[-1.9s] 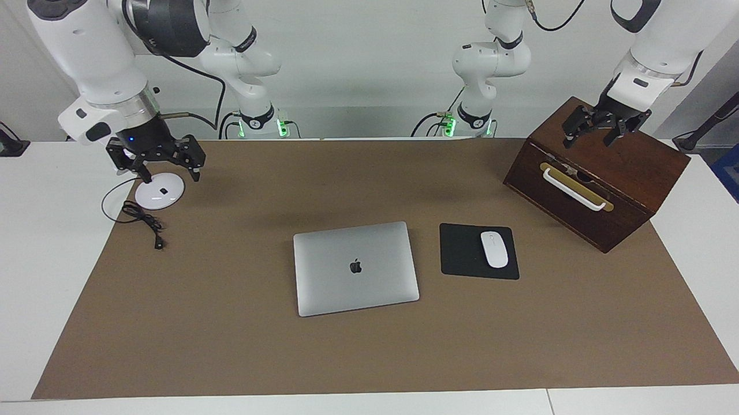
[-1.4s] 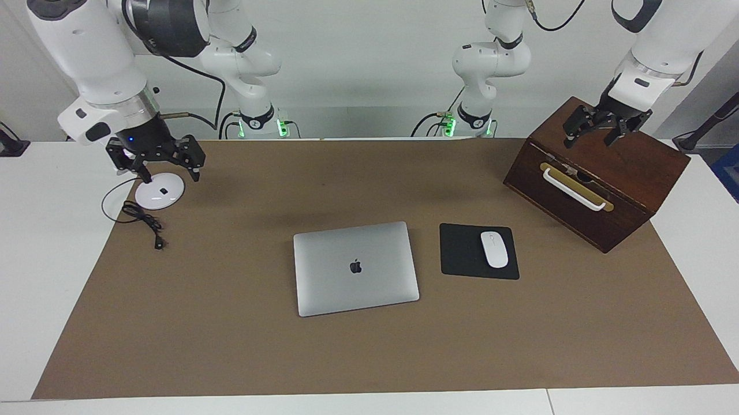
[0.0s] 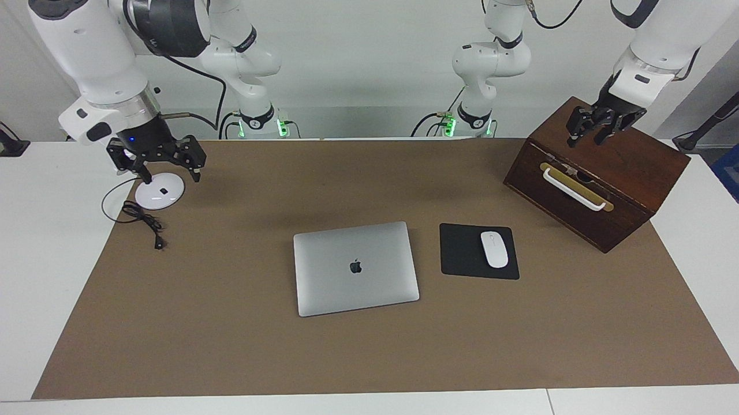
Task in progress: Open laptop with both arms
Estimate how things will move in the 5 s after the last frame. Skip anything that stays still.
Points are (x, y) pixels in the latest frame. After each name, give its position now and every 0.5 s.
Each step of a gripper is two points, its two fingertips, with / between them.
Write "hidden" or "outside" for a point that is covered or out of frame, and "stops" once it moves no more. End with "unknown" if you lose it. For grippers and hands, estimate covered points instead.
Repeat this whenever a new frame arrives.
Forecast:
robot's left gripper: (572, 143)/(599, 140) (572, 145)/(572, 145) (531, 167)/(531, 167) (489, 178)/(489, 178) (464, 187)/(465, 187) (434, 198)/(435, 198) (414, 207)/(414, 207) (405, 209)/(405, 209) (402, 213)/(402, 213) (399, 220)/(399, 220) (396, 228)/(396, 228)
robot's right gripper: (150, 181)/(196, 179) (155, 181)/(200, 179) (156, 194)/(202, 192) (192, 235)/(233, 237) (247, 246)/(280, 258) (299, 243)/(323, 254) (313, 251)/(334, 263) (332, 259)/(351, 270) (351, 226)/(367, 240) (361, 230)/(375, 243) (361, 230)/(374, 244)

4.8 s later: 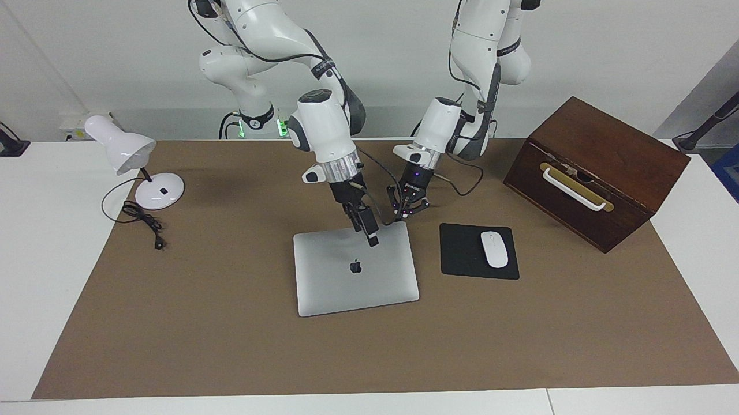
robot's right gripper: (360, 231)/(374, 244) (363, 229)/(375, 243) (365, 224)/(378, 239) (366, 222)/(378, 237) (365, 222)/(377, 238) (362, 224)/(374, 240) (362, 227)/(373, 243) (362, 232)/(374, 248) (367, 240)/(379, 256) (368, 241)/(380, 260) (366, 248)/(378, 268)

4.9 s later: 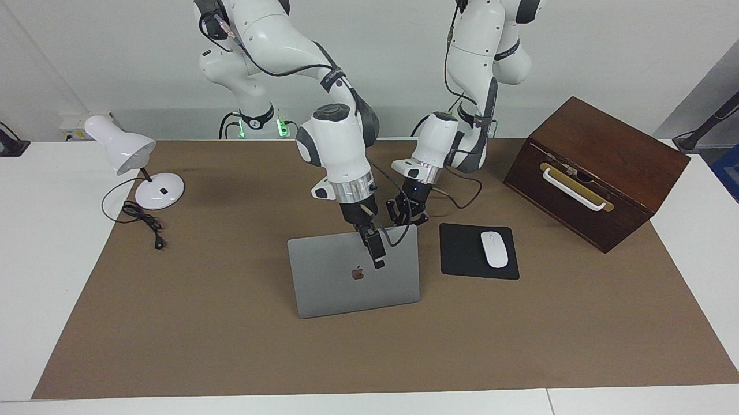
robot's right gripper: (367, 247)/(379, 266) (364, 251)/(376, 274) (368, 256)/(380, 279) (374, 265)/(387, 288) (378, 270)/(391, 294) (379, 274)/(392, 298) (377, 276)/(390, 300) (369, 273)/(381, 299) (354, 250)/(367, 278) (326, 216)/(346, 242) (240, 177)/(273, 192)

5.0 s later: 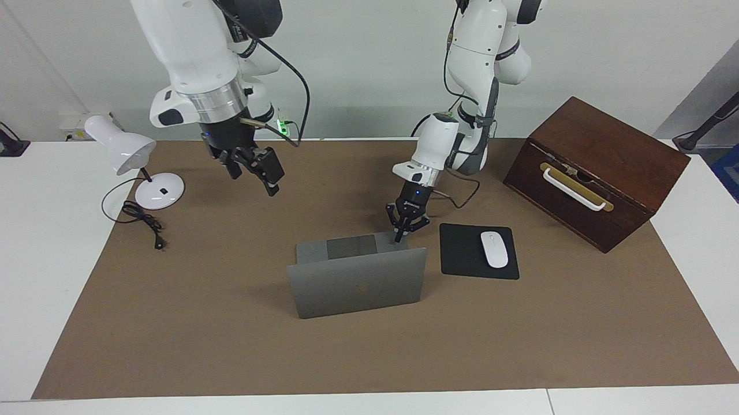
robot's left gripper: (397, 242)/(397, 242) (408, 228)/(408, 228) (442, 213)/(442, 213) (517, 194)/(518, 194) (562, 166)/(576, 167) (568, 145)/(606, 145) (564, 143)/(602, 143) stops
robot's right gripper: (243, 177)/(276, 193) (166, 170)/(214, 173) (133, 170)/(179, 174) (125, 177)/(169, 179) (117, 174)/(160, 174) (117, 175)/(161, 174) (120, 174)/(163, 175) (122, 174)/(164, 174) (138, 174)/(180, 175) stops

